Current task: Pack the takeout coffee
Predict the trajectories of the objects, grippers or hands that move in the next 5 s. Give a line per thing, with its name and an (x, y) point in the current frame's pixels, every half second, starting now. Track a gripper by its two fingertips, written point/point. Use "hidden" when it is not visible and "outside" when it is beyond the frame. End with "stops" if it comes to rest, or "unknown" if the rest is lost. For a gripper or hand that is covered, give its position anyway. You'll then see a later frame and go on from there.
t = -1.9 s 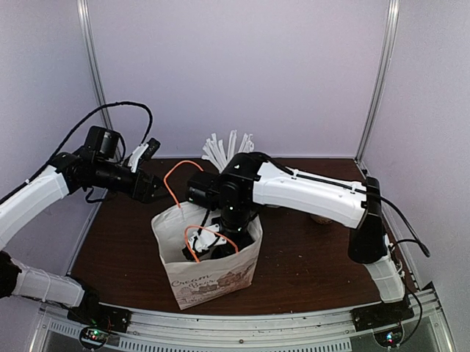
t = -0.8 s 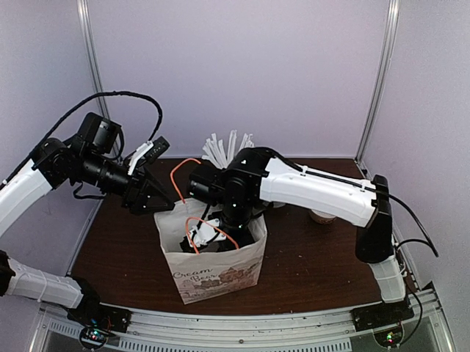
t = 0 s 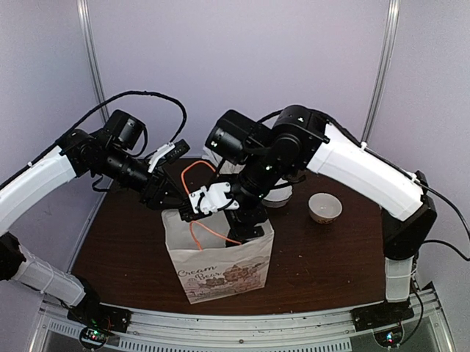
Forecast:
printed paper bag with orange handles: (219, 249) (218, 247) (213, 240) (204, 237) (198, 247) (195, 271) (196, 265) (201, 245) (206, 226) stops
coffee cup with black lid: hidden hidden (230, 242) (228, 244) (228, 253) (228, 262) (228, 261) hidden hidden hidden hidden
robot's left gripper: (182, 195)/(188, 206) (194, 183)/(197, 189) (199, 175)/(199, 175) (196, 184)/(196, 184) (190, 213)/(190, 226) (186, 216)/(187, 233) (196, 206)/(200, 228) (194, 166)/(206, 191) (196, 165)/(207, 190) (165, 121)/(180, 148) (182, 119)/(195, 125)
robot's right gripper: (229, 244)/(215, 207) (254, 205)/(243, 165) (313, 180)/(316, 152) (306, 184)/(311, 161) (303, 185)/(308, 163) (300, 187)/(305, 167) (297, 183)/(302, 164) (296, 188)/(300, 170) (298, 192)/(301, 174) (305, 191)/(308, 171) (326, 194)/(334, 174)

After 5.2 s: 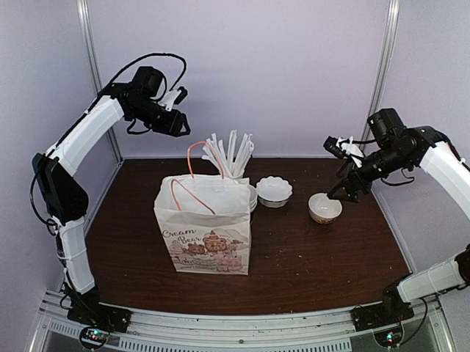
white wrapped straw: (219, 167) (219, 167) (219, 167) (219, 167) (218, 166) (214, 157) (193, 131) (166, 102) (162, 128) (158, 155) (154, 182)
robot's left gripper: (178, 130)/(191, 133) (190, 142)/(201, 143) (197, 144)/(204, 145) (199, 146)/(206, 146) (203, 148)/(204, 148) (198, 136)/(198, 136) (175, 106)/(175, 106) (132, 85)/(132, 85) (104, 129)/(104, 129) (84, 139)/(84, 139) (115, 157)/(115, 157)

